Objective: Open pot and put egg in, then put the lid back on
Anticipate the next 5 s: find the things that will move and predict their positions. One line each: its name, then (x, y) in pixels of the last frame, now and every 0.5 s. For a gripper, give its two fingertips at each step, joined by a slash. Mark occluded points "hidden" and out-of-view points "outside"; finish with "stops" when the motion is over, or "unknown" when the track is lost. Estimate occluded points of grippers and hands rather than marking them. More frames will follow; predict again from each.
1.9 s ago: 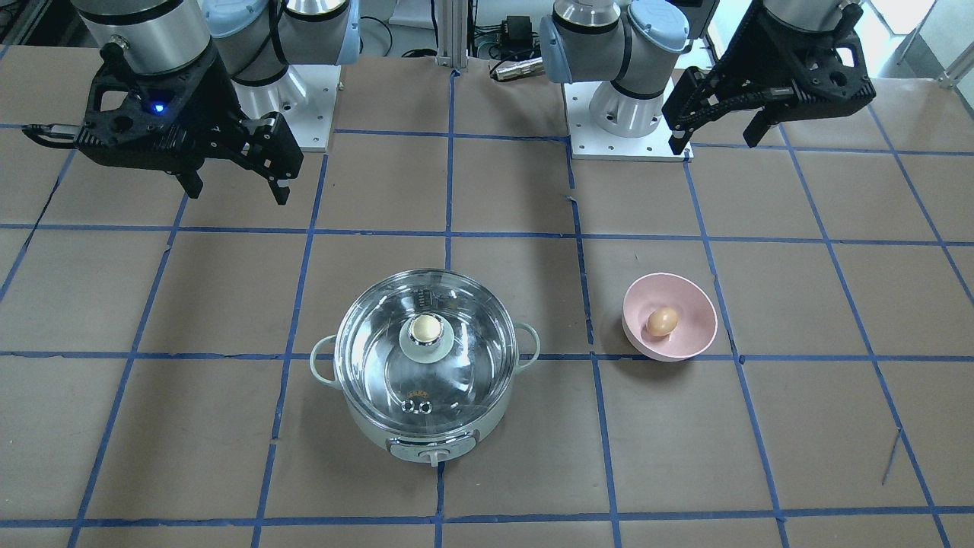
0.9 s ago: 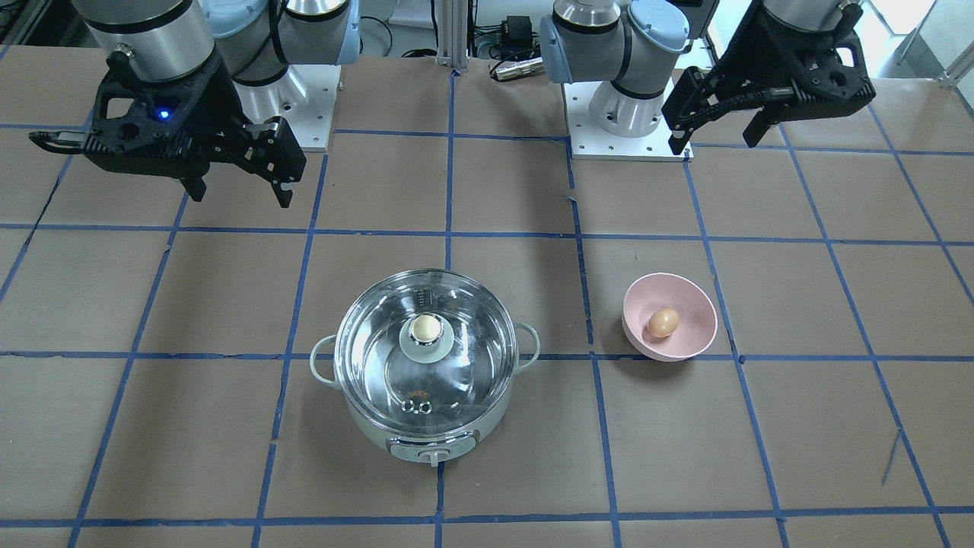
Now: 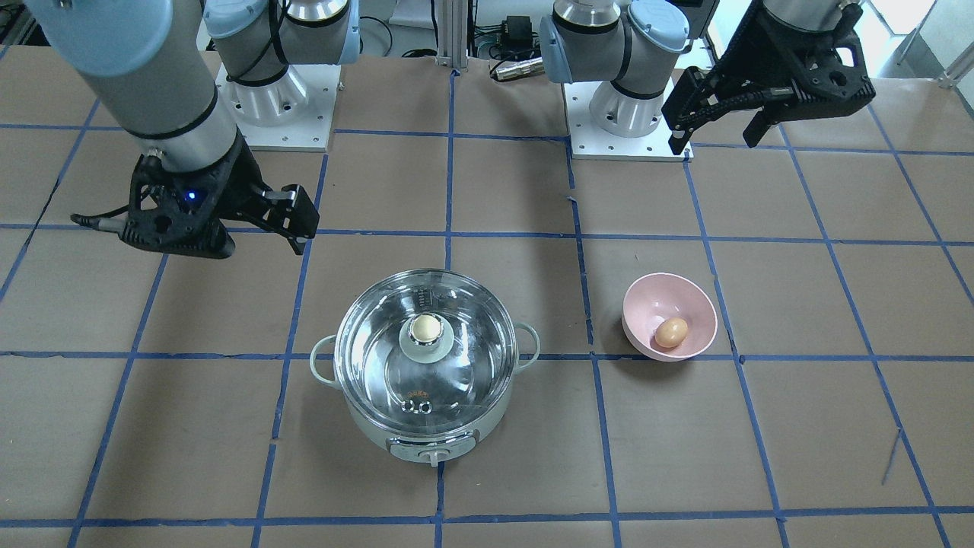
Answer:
glass pot lid: (426, 346) (426, 346) (426, 346) (426, 346) (426, 346) (426, 346) (425, 347) (424, 345) (406, 309) (364, 248) (305, 204)
robot's left gripper: (744, 143)/(675, 150) (744, 143)/(675, 150) (744, 143)/(675, 150) (744, 143)/(676, 150) (744, 143)/(675, 150) (745, 143)/(676, 150) (745, 143)/(676, 150) (751, 151)/(682, 158) (748, 191)/(681, 196) (758, 217)/(694, 221) (746, 259)/(684, 262)
robot's right gripper: (292, 250)/(219, 242) (345, 310)/(272, 300) (450, 336)/(381, 327) (453, 337)/(386, 328) (450, 345)/(383, 338) (450, 347)/(386, 340) (446, 347)/(390, 341) (437, 347)/(401, 343) (434, 318)/(393, 315) (378, 235)/(334, 230) (309, 184)/(265, 177)

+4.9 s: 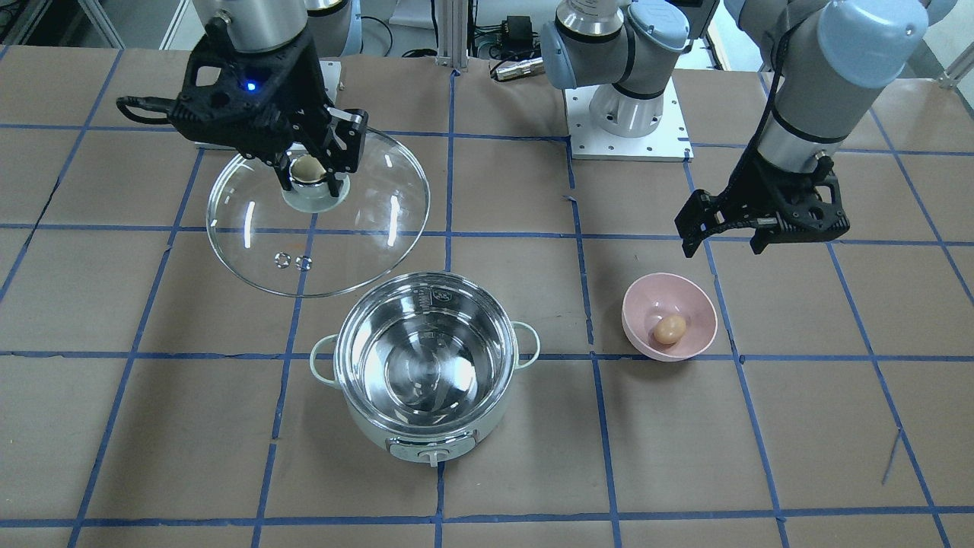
glass pot lid: (318, 210) (251, 182) (203, 161) stops
robot's left gripper: (749, 252)/(686, 255) (732, 283)/(672, 283) (719, 296)/(660, 292) (714, 311)/(656, 304) (711, 327)/(654, 319) (708, 330)/(651, 314) (692, 326)/(640, 307) (689, 329)/(638, 308) stops
robot's right gripper: (328, 194)/(284, 187) (229, 146)/(182, 144) (212, 141)/(165, 140) stops

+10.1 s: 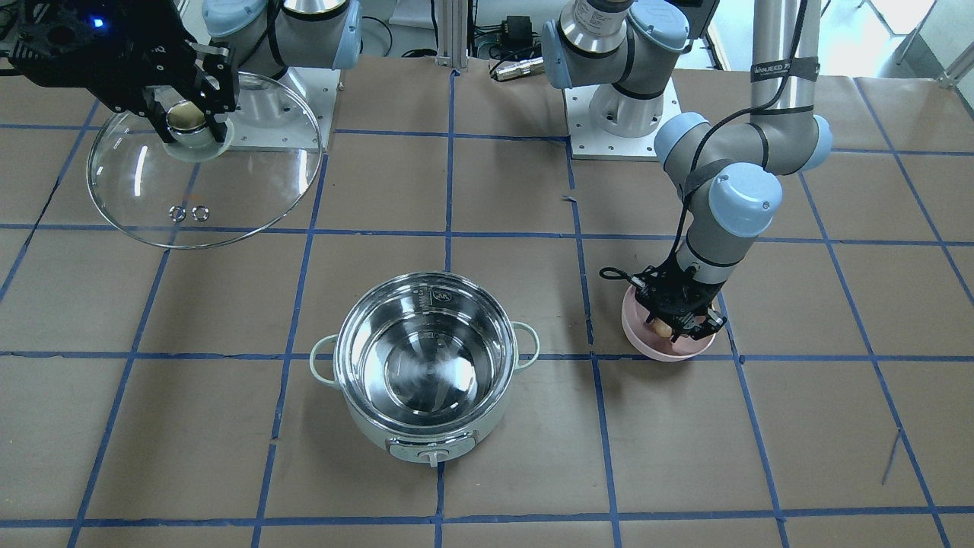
brown egg: (662, 324) (651, 315) (640, 305) (622, 302) (557, 334) (510, 341) (473, 347) (472, 349) (472, 355) stops
robot's left gripper: (671, 339)/(649, 323) (680, 328)/(657, 312) (678, 312)/(652, 295) (631, 316)/(601, 301) (566, 352)/(533, 342) (506, 366)/(472, 359) (480, 355)/(448, 348) (481, 357)/(450, 351) (481, 359)/(451, 353) (490, 356)/(444, 347) (537, 353)/(479, 342)

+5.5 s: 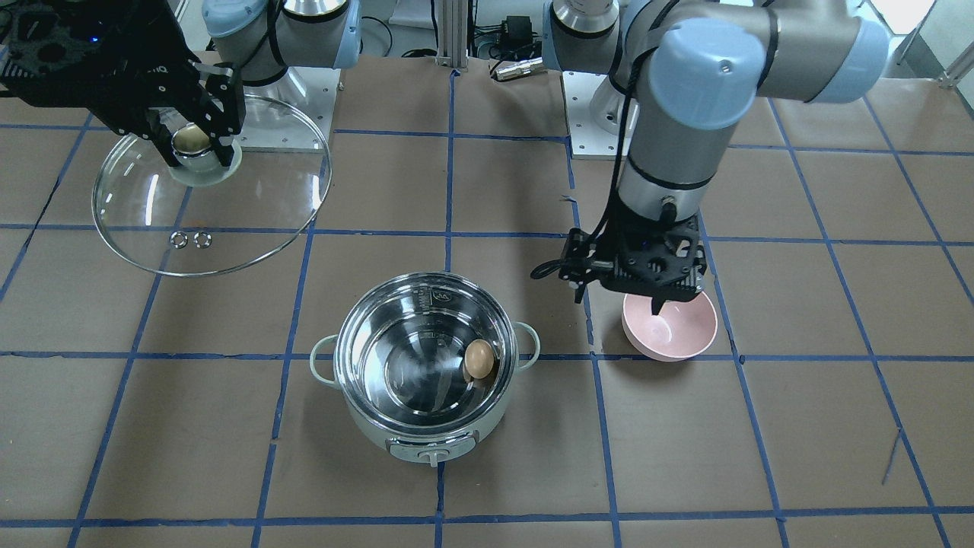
glass pot lid: (212, 184) (285, 248) (358, 312) (382, 333) (381, 335) (376, 336) (391, 342) (407, 349) (420, 354) stops
robot's left gripper: (644, 311)/(576, 301) (715, 215)/(640, 206) (742, 180)/(667, 176) (741, 171)/(667, 172) stops
robot's right gripper: (219, 161)/(171, 161) (299, 261)/(252, 262) (380, 312)/(336, 312) (400, 325)/(359, 326) (397, 327)/(356, 328) (388, 329)/(348, 330) (398, 337)/(358, 336) (419, 347)/(381, 344) (435, 355)/(398, 350) stops

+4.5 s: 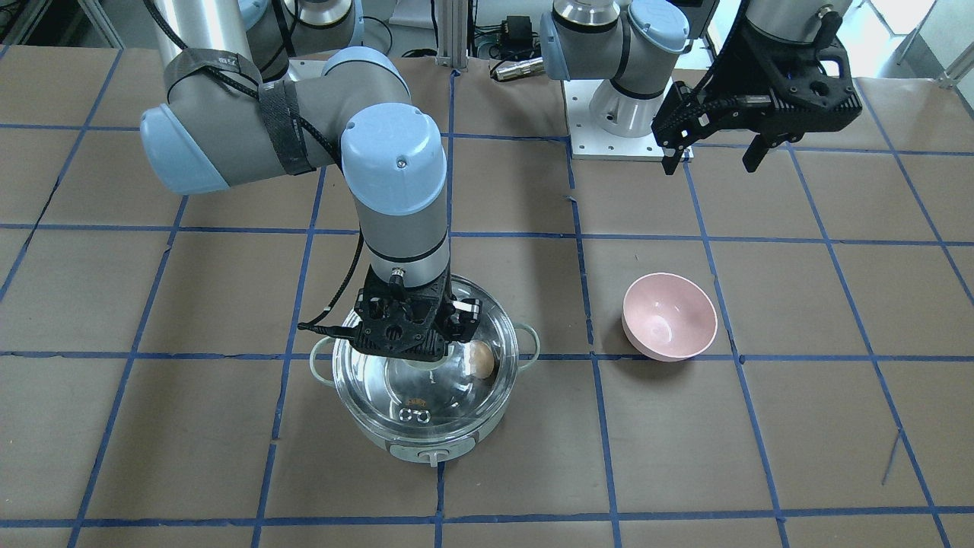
robot's right gripper: (440, 355)/(403, 351) (438, 353)/(402, 349) (438, 352)/(402, 348) (440, 352)/(403, 349) (437, 350)/(401, 347) (437, 347)/(401, 344) (439, 346)/(403, 343) (443, 345)/(407, 342) (447, 339)/(390, 335) (408, 288)/(330, 279) (306, 202)/(221, 198)

